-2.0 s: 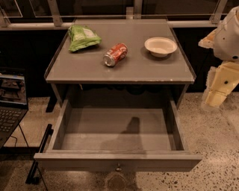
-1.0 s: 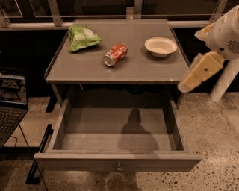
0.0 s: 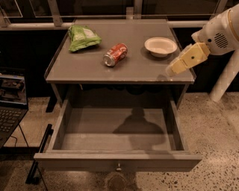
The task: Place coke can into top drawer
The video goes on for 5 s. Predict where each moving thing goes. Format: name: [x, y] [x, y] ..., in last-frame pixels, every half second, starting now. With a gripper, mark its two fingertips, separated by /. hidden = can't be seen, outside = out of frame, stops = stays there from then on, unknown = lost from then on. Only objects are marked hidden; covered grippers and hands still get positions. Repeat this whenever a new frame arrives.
robot gripper with yellow fingers: [169, 73]/[192, 36] [153, 63]/[184, 36] [137, 55]/[171, 38] [130, 55]/[163, 42] [121, 51]/[153, 46] [103, 41]/[140, 46] [97, 37]/[136, 46] [92, 39]/[130, 47] [88, 41]/[125, 47] [91, 47]/[128, 51] [96, 50]/[128, 52]

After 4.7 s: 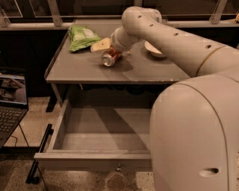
red coke can: [112, 55] [114, 54] [115, 54] [117, 54] [117, 54] [118, 53] [119, 53] [121, 54] [121, 54] [120, 54] [119, 54]
robot gripper with yellow fingers: [92, 49]/[129, 52] [97, 50]/[128, 52] [103, 51]/[126, 52] [106, 51]/[125, 52] [106, 51]/[126, 52] [108, 51]/[127, 51] [109, 51]/[128, 51] [111, 51]/[129, 51] [112, 51]/[130, 52] [111, 51]/[129, 51] [109, 51]/[128, 51]

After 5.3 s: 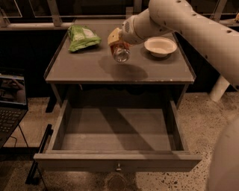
red coke can: [120, 50] [119, 52] [123, 55] [131, 70] [136, 89] [141, 101] [149, 105] [154, 114] [155, 117] [155, 118] [153, 116]
robot gripper with yellow fingers: [110, 44]/[130, 45] [108, 46]/[130, 47] [112, 47]/[133, 49] [122, 58]/[142, 66] [129, 77]/[146, 89] [135, 91]/[150, 102] [142, 97]/[156, 107] [149, 107]/[162, 117] [150, 109]/[163, 119] [150, 110]/[164, 122] [148, 108]/[164, 124]

